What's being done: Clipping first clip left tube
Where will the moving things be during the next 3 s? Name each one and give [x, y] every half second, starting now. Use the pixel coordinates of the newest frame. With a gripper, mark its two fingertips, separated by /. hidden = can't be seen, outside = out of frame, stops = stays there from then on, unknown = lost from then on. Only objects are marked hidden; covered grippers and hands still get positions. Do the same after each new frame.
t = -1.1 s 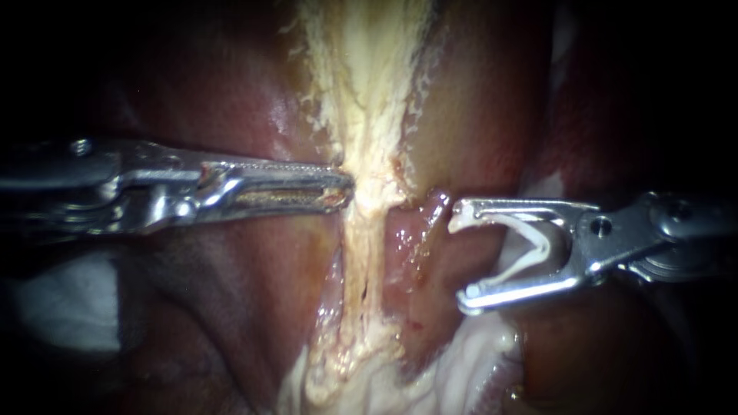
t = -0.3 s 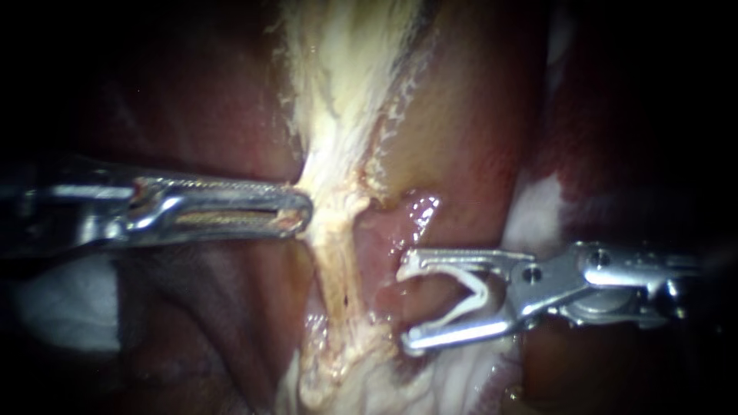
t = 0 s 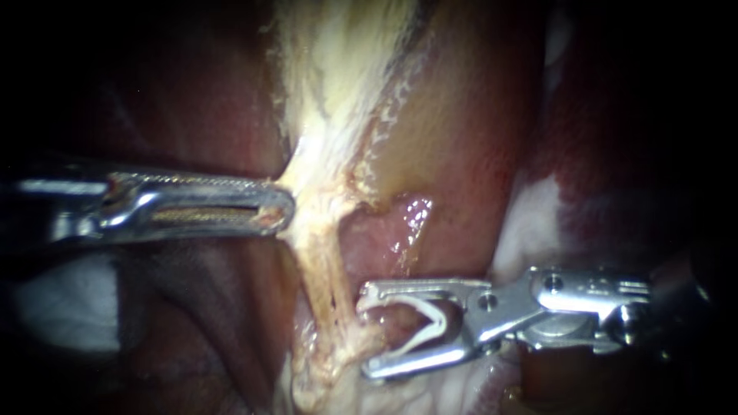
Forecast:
white surgical clip: [407, 326] [378, 329] [361, 322] [344, 326] [326, 342] [314, 349] [313, 344]
right gripper: [361, 290]/[366, 371] [335, 296]/[337, 374] [322, 288]/[320, 365] [307, 293]/[306, 370] [286, 314]/[292, 389] [272, 330]/[281, 389] [270, 338]/[275, 363]

